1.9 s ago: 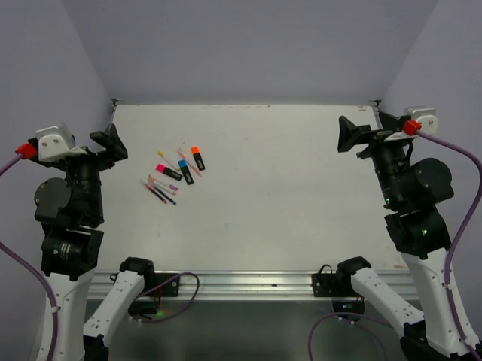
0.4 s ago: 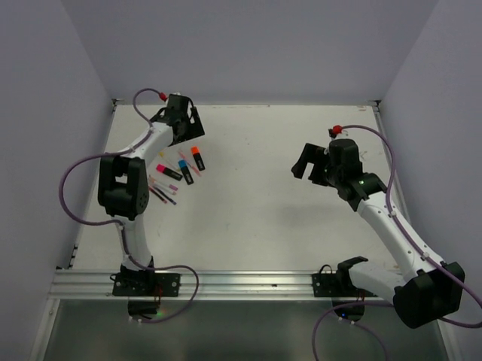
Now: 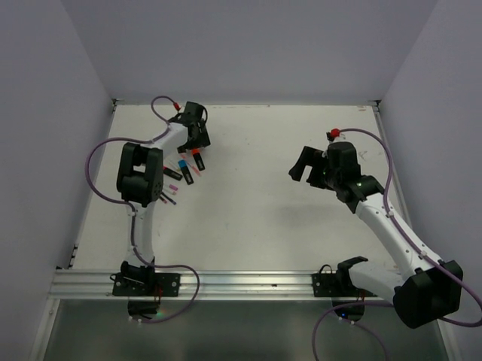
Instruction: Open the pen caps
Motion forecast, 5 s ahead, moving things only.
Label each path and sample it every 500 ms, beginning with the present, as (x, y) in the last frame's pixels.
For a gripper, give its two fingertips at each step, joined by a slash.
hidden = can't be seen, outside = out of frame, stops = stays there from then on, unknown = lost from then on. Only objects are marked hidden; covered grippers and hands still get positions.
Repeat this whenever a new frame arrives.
black highlighter with orange tip: (199, 161) (199, 161) (204, 163) (223, 161) (225, 160) (223, 158) (228, 157) (237, 150) (234, 149) (230, 150) (229, 150)
orange highlighter cap: (195, 150) (196, 151) (201, 153) (220, 147) (222, 145) (220, 143) (225, 143) (232, 133) (228, 131) (224, 132) (224, 132)
robot's left gripper: (186, 151)/(204, 146) (191, 151)/(199, 149) (198, 153)/(203, 151) (218, 143)/(223, 141) (219, 142)/(224, 140) (217, 140)/(222, 138) (204, 136)/(226, 132) (207, 125)/(225, 131) (228, 127)/(233, 134) (231, 127)/(234, 132) (232, 129)/(234, 131)
robot's right gripper: (291, 171)/(314, 178) (290, 173)/(313, 179) (270, 172)/(292, 174) (229, 174)/(248, 171) (216, 166)/(229, 163) (220, 165)/(223, 164) (224, 168)/(228, 168) (235, 157)/(238, 155) (229, 159)/(230, 157) (227, 159)/(228, 157) (226, 158)/(226, 156)

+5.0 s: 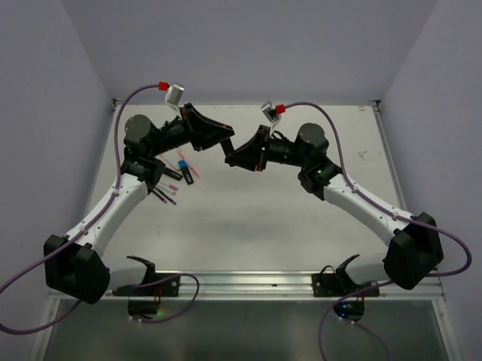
black highlighter with orange tip: (229, 150) (233, 153) (237, 157) (240, 194) (258, 184) (270, 185) (277, 187) (273, 185) (264, 179) (259, 177) (259, 177)
orange highlighter cap: (224, 132) (229, 136) (234, 141) (218, 102) (230, 126) (242, 153) (250, 175) stops
robot's left gripper: (232, 129)/(234, 131) (234, 130)/(235, 132) (243, 134)/(243, 136) (225, 90)/(226, 94) (235, 121)/(237, 121) (248, 156)/(250, 156) (250, 171)/(256, 170) (238, 172)/(255, 169) (198, 161)/(222, 158) (171, 178)/(197, 173) (173, 175)/(197, 169)
robot's right gripper: (226, 158)/(226, 156) (227, 163)/(227, 160) (232, 169)/(233, 166) (237, 207)/(238, 206) (255, 193)/(257, 192) (273, 196)/(276, 195) (275, 196)/(278, 195) (272, 193)/(275, 193) (262, 186)/(265, 187) (252, 180)/(262, 182) (263, 163)/(286, 163)

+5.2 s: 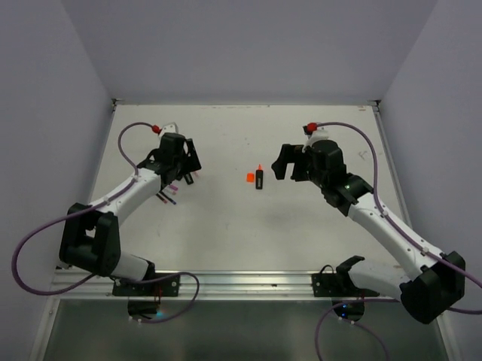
thin pink pen: (190, 164) (190, 164) (193, 164) (200, 165) (222, 162) (228, 163) (229, 165) (233, 170) (235, 175) stops
clear pen cap: hidden hidden hidden (198, 151) (220, 146) (226, 143) (226, 143) (228, 148) hidden hidden hidden
robot's left gripper: (175, 170)/(196, 164) (179, 155)/(192, 149) (179, 155)/(187, 152) (193, 151)/(193, 151) (220, 143)/(220, 143) (226, 144)/(227, 144) (226, 145)/(226, 145) (222, 149)/(236, 148) (235, 148)/(243, 150) (237, 152)/(243, 154) (240, 154)/(240, 154)
robot's right gripper: (273, 165)/(298, 163) (281, 181)/(306, 179) (282, 184)/(307, 181) (281, 184)/(305, 181) (255, 183)/(276, 177) (229, 174)/(246, 167) (224, 170)/(230, 167) (230, 173)/(231, 173) (231, 179)/(232, 179) stops

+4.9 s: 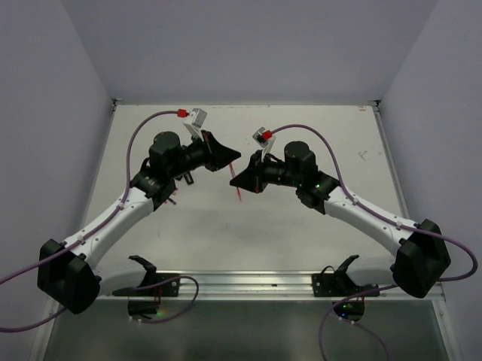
thin pink pen: (235, 177) (235, 173) (237, 179) (247, 201) (271, 190) (283, 190) (286, 187) (283, 184) (280, 181) (283, 175) (282, 172)
robot's left gripper: (239, 154)/(240, 154) (237, 148)/(237, 148) (227, 128)/(228, 128) (210, 95)/(211, 94) (237, 156)/(238, 156) (271, 176)/(272, 176) (271, 180)/(275, 180) (263, 176)/(274, 176) (245, 152)/(257, 150) (207, 165)/(220, 163) (196, 163)/(209, 161)
robot's right gripper: (231, 181)/(232, 180) (231, 178)/(231, 177) (235, 186)/(236, 185) (244, 204)/(245, 203) (270, 193)/(272, 193) (281, 192)/(282, 192) (281, 187)/(283, 188) (275, 184)/(276, 184) (278, 182)/(279, 182) (288, 162)/(289, 162) (282, 169)/(285, 169)

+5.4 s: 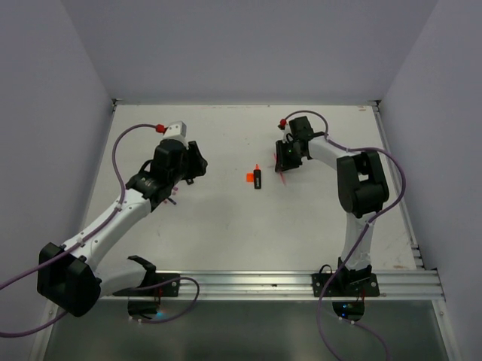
thin pink pen: (280, 169) (268, 174) (266, 175) (266, 175) (266, 175) (266, 175) (266, 175) (266, 175) (266, 175) (266, 175) hidden
clear pen cap: (272, 166) (263, 167) (262, 167) (262, 167) (262, 167) (262, 167) hidden hidden hidden hidden hidden
black highlighter with blue tip: (187, 174) (187, 174) (187, 174) (187, 174) (187, 174) (195, 174) (211, 173) (228, 172) (236, 168) (239, 165) (241, 171)
robot's left gripper: (192, 164)/(206, 162) (190, 165)/(203, 163) (184, 171)/(197, 168) (180, 169)/(193, 165) (180, 173)/(192, 169) (187, 170)/(193, 168) (203, 175)/(208, 173) (229, 168)/(234, 166) (233, 165)/(238, 163) (229, 164)/(243, 160) (226, 152)/(237, 155)
robot's right gripper: (276, 171)/(281, 170) (264, 180)/(268, 179) (266, 175)/(277, 173) (278, 169)/(303, 167) (285, 177)/(310, 176) (281, 175)/(305, 173) (255, 183)/(276, 179) (231, 186)/(249, 179) (228, 182)/(239, 178) (234, 178)/(236, 177) (236, 184)/(238, 182)

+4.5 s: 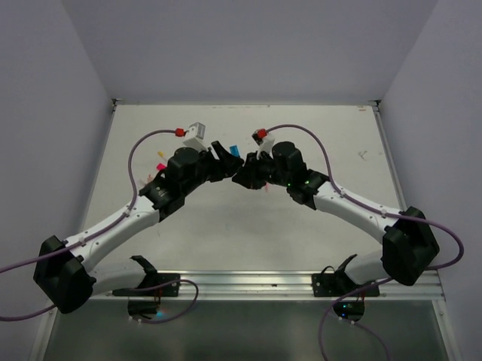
black highlighter with blue tip: (239, 165) (241, 171) (237, 180) (237, 180) (237, 180) (238, 179) (240, 178) (252, 209) (280, 183) (289, 180) (286, 176)
blue highlighter cap: (234, 151) (236, 156) hidden hidden hidden (231, 162) (233, 161) (208, 113) hidden hidden hidden
robot's left gripper: (229, 163)/(243, 160) (226, 152)/(237, 155) (237, 157)/(241, 164) (239, 159)/(240, 165) (238, 160)/(238, 162) (238, 159)/(239, 161) (241, 158)/(242, 161) (214, 104)/(215, 107) (244, 133)/(247, 134) (273, 162)/(275, 162) (275, 174)/(278, 174)
robot's right gripper: (234, 178)/(236, 177) (236, 184)/(238, 182) (233, 193)/(234, 191) (234, 190)/(234, 188) (232, 191)/(232, 189) (233, 195)/(233, 192) (235, 194)/(236, 192) (248, 229)/(249, 227) (275, 196)/(278, 195) (290, 196)/(293, 196) (286, 187)/(289, 188)

